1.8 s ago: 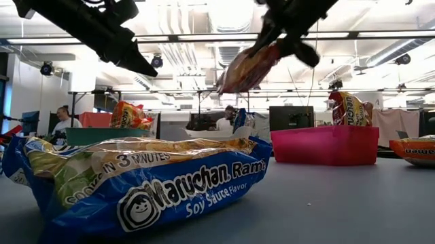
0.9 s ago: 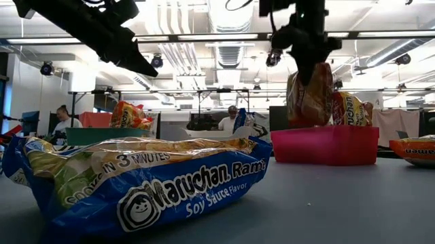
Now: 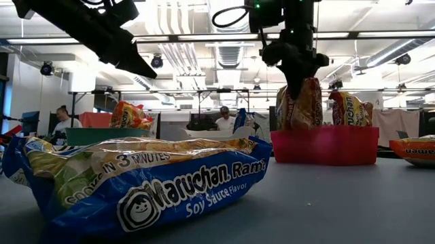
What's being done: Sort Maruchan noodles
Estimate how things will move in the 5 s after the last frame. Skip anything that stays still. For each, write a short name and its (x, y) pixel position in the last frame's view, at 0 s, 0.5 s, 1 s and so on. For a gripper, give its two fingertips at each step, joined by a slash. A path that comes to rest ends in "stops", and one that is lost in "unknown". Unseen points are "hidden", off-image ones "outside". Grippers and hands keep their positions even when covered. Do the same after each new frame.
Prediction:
red and yellow ramen packet: (299, 113) (299, 121) (300, 123) (302, 123) stops
robot's left gripper: (152, 74)/(154, 76) (152, 74)/(154, 76) (151, 74)/(154, 76) (151, 75)/(154, 76) (151, 75)/(154, 76) (151, 75)/(154, 76) (151, 75)/(154, 76) (151, 75)/(154, 76) (154, 75)/(154, 73) (140, 49)/(134, 39) (143, 13)/outside
robot's right gripper: (293, 101)/(297, 101) (292, 110)/(298, 110) (293, 110)/(302, 109) (295, 109)/(303, 108) (296, 105)/(306, 105) (295, 98)/(306, 98) (293, 96)/(303, 95) (286, 79)/(297, 80) (270, 39)/(278, 46) (240, 10)/(243, 29) (168, 82)/(171, 85)

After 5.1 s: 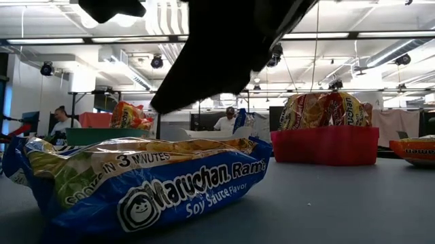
blue soy sauce ramen packet: (136, 184) (133, 170) (171, 159) (175, 159) (174, 159) (168, 154) stops
robot's left gripper: (143, 12)/outside (142, 18)/(136, 7) (141, 21)/(135, 11) (152, 93)/(149, 95) (152, 133)/(148, 140) (142, 147)/(140, 150) (138, 154)/(137, 156) (137, 158)/(136, 160) (138, 158)/(137, 160) stops
robot's right gripper: (154, 107)/(154, 107) (147, 157)/(147, 158) (184, 127)/(184, 127) (230, 94)/(230, 94) (225, 137)/(225, 137) (207, 131)/(222, 143) (186, 131)/(215, 154) (173, 121)/(201, 148) (162, 140)/(189, 166) (162, 138)/(185, 161) (164, 140)/(184, 160)

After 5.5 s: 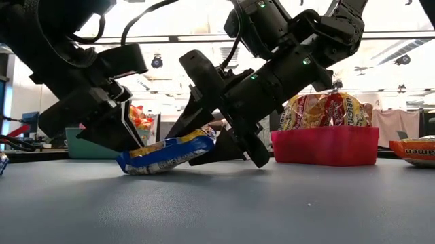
blue soy sauce ramen packet: (166, 152) (166, 151) (167, 150) (170, 146) (171, 145) (182, 157) (182, 155) (179, 150) (167, 135) stops
robot's left gripper: (143, 153)/(142, 157) (138, 136)/(134, 142) (144, 89)/(141, 95) (136, 75)/(138, 81) (139, 65)/(141, 73) (159, 90)/(155, 95) (153, 144)/(149, 147) (147, 156)/(145, 158) (142, 162)/(139, 164) stops
robot's right gripper: (165, 141)/(186, 161) (166, 140)/(186, 158) (167, 139)/(185, 156) (168, 136)/(184, 151) (177, 82)/(189, 98) (192, 88)/(206, 104) (194, 99)/(210, 112) (200, 104)/(217, 118) (200, 104)/(216, 117) (195, 98)/(208, 109) (201, 97)/(210, 104)

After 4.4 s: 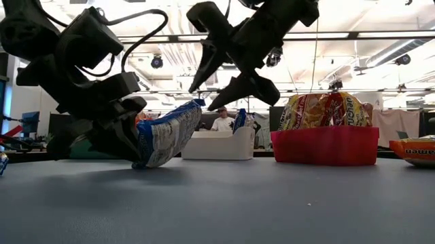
blue soy sauce ramen packet: (167, 135) (167, 135) (167, 135) (168, 135) (168, 135) (174, 140) (183, 148) (193, 157) (181, 154) (172, 152) (169, 154)
robot's left gripper: (142, 162)/(139, 164) (142, 162)/(140, 164) (143, 161)/(141, 163) (144, 160)/(142, 162) (144, 160)/(142, 163) (147, 153)/(144, 157) (142, 112)/(137, 116) (138, 87)/(132, 87) (158, 127)/(156, 128) (155, 167)/(155, 167) (139, 143)/(139, 143)
robot's right gripper: (190, 94)/(206, 109) (203, 99)/(208, 102) (186, 92)/(211, 112) (160, 107)/(190, 133) (168, 116)/(186, 130) (171, 117)/(187, 130) (184, 110)/(199, 120) (198, 100)/(213, 108) (218, 116)/(221, 117) (201, 118)/(220, 127) (203, 123)/(228, 134)

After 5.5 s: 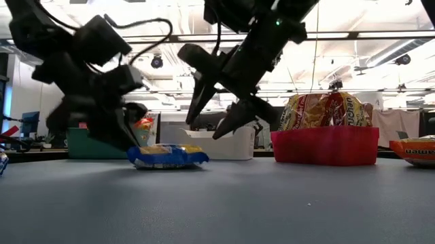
blue soy sauce ramen packet: (167, 157) (169, 156) (171, 155) (167, 152) (164, 148) (165, 146) (170, 120) (180, 84) (207, 101) (229, 119) (227, 127)
robot's left gripper: (139, 152)/(139, 152) (138, 171)/(138, 171) (137, 172)/(137, 172) (137, 172)/(137, 172) (139, 171)/(139, 171) (136, 161)/(130, 163) (128, 115)/(123, 115) (126, 83)/(122, 81) (128, 89)/(124, 87) stops
robot's right gripper: (187, 123)/(211, 137) (186, 125)/(208, 138) (186, 135)/(207, 148) (155, 140)/(173, 159) (156, 140)/(171, 155) (159, 141)/(170, 153) (162, 114)/(169, 123) (175, 84)/(181, 90) (212, 92)/(219, 94) (222, 115)/(230, 116) (219, 115)/(234, 117)

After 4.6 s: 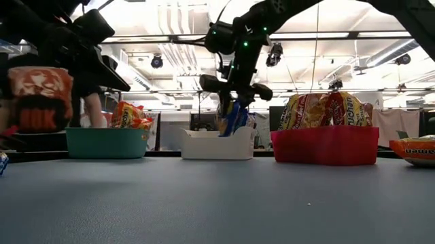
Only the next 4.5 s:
blue soy sauce ramen packet: (231, 122) (226, 128) stops
robot's left gripper: (128, 90)/(125, 88) (128, 90)/(125, 88) (128, 90)/(125, 88) (128, 90)/(125, 88) (128, 90)/(125, 88) (128, 90)/(125, 88) (128, 81)/(126, 77) (111, 82)/(106, 76) (113, 93)/(105, 89) (121, 89)/(115, 85)
robot's right gripper: (222, 117)/(231, 118) (218, 114)/(234, 116) (222, 112)/(232, 113) (224, 112)/(228, 113) (225, 111)/(232, 111) (230, 96)/(244, 97) (224, 78)/(236, 79) (241, 86)/(246, 82) (265, 74)/(262, 75) (351, 39)/(340, 51)

